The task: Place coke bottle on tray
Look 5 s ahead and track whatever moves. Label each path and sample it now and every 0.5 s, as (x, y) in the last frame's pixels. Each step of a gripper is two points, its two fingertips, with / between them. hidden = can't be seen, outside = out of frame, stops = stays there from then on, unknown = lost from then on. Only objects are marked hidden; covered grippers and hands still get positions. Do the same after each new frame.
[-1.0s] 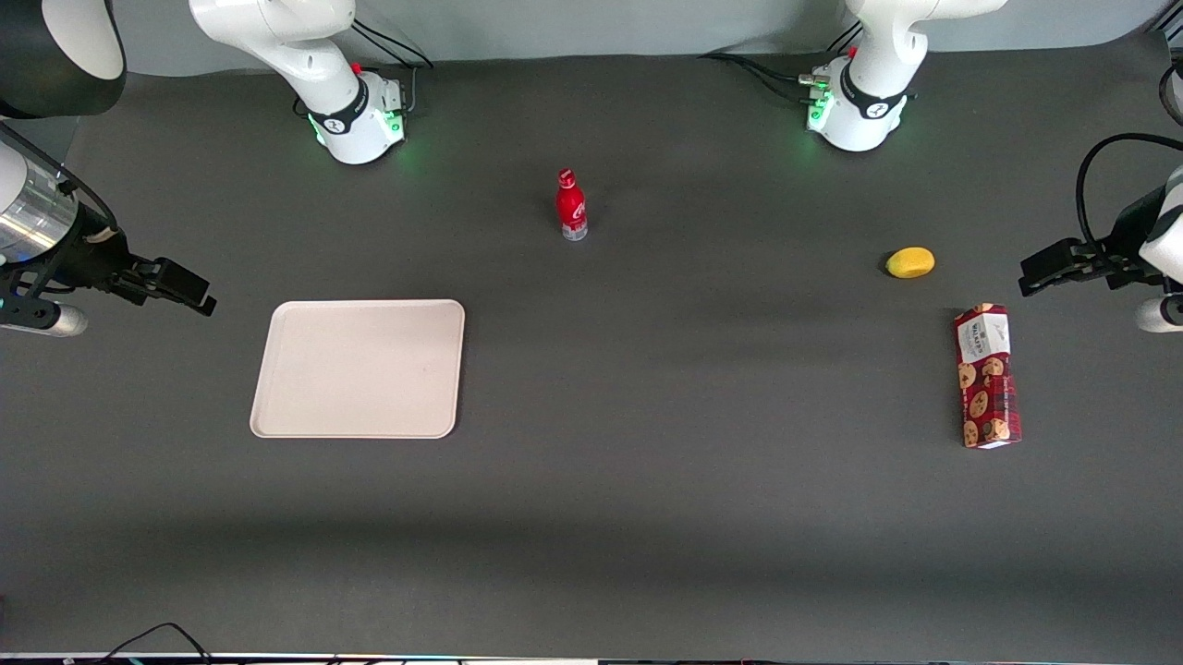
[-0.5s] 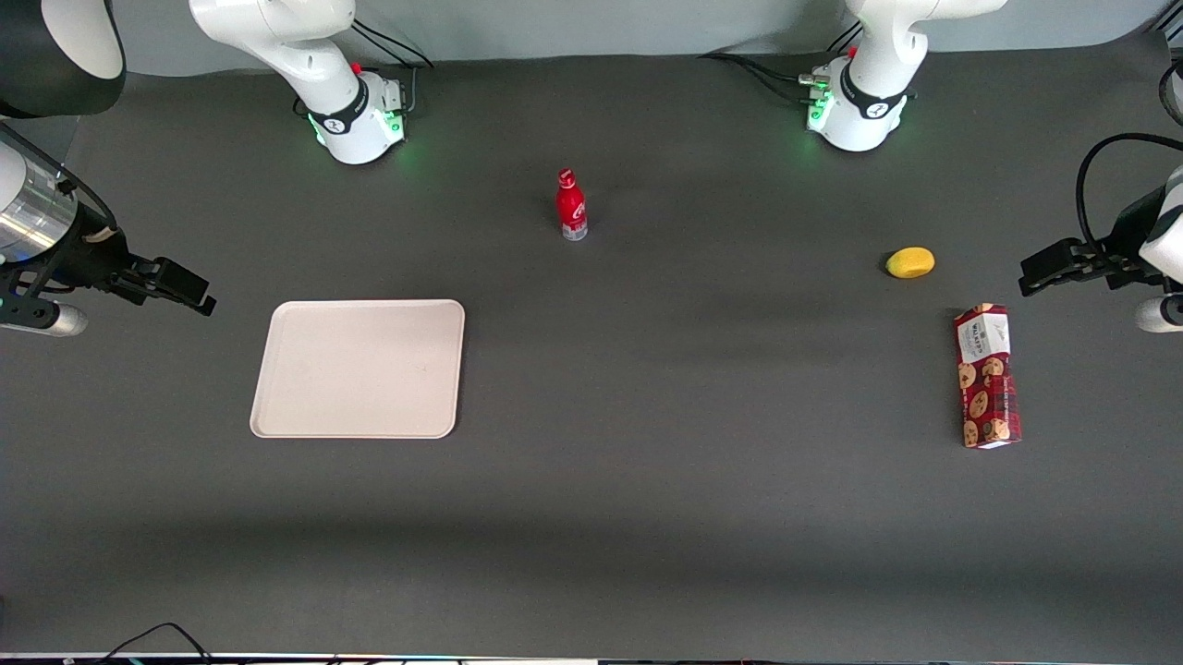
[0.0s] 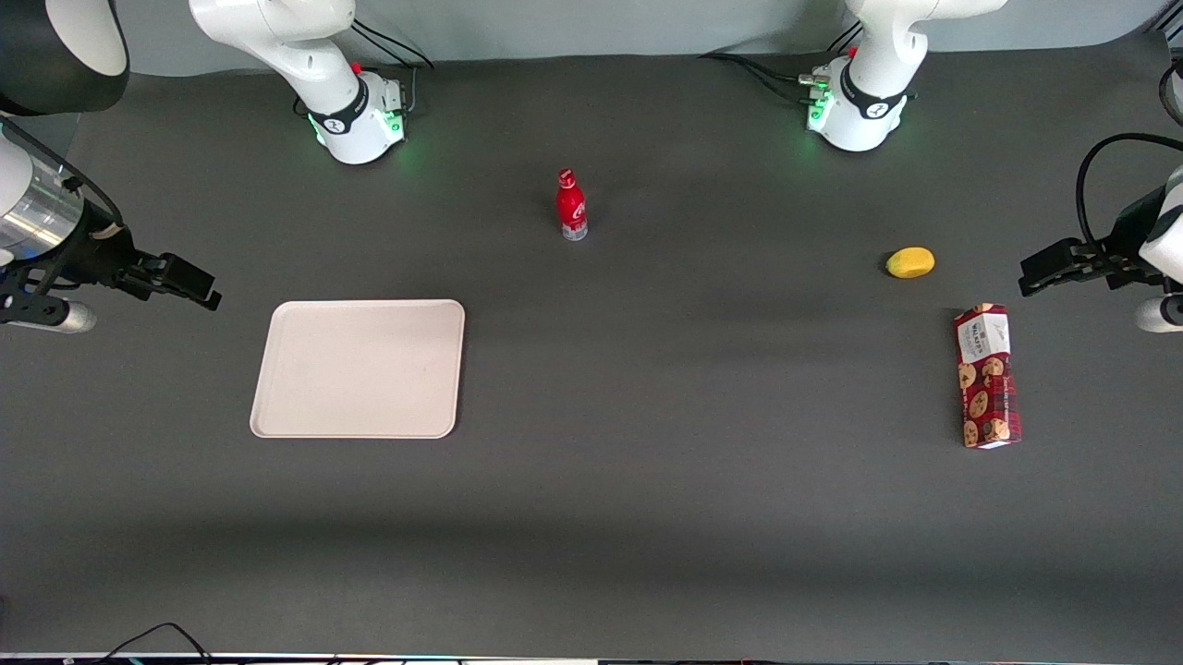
red coke bottle: (573, 207) (573, 207) (573, 207) (573, 207) (573, 207) (573, 207) (573, 207) (573, 207) (571, 206) (567, 204) (548, 201)
gripper: (153, 295)/(216, 304) (302, 233)/(369, 225) (470, 107)/(536, 102) (546, 142)/(601, 137) (543, 163)/(593, 156) (545, 181)/(594, 174) (545, 190)/(593, 183) (546, 197)/(591, 192) (556, 198)/(583, 195) (563, 197)/(581, 195) (540, 181)/(560, 179)

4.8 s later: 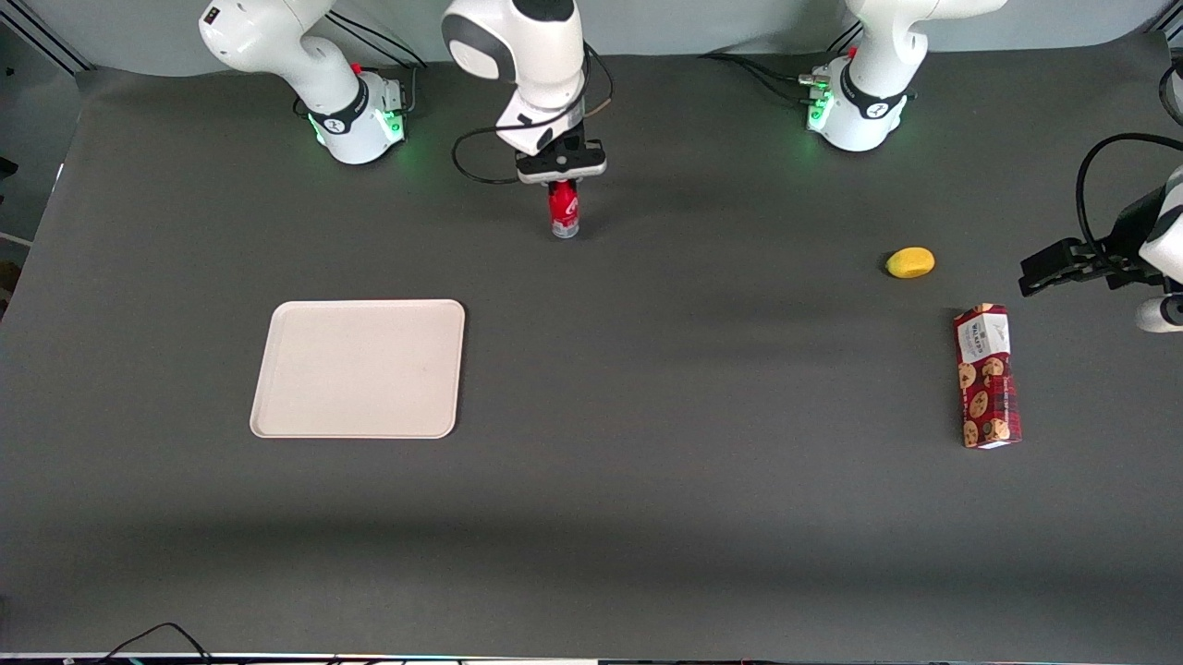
red coke bottle: (564, 203) (515, 197) (460, 205) (374, 275) (289, 345) (253, 382) (261, 386) stops
gripper: (551, 191)/(570, 189) (502, 152)/(526, 148) (428, 197)/(453, 192) (270, 295)/(295, 288) (205, 363)/(228, 356) (223, 379)/(243, 371) (231, 385)/(250, 378) (229, 387)/(258, 377) (215, 391)/(265, 374) (192, 389)/(246, 370) (160, 288)/(225, 278)

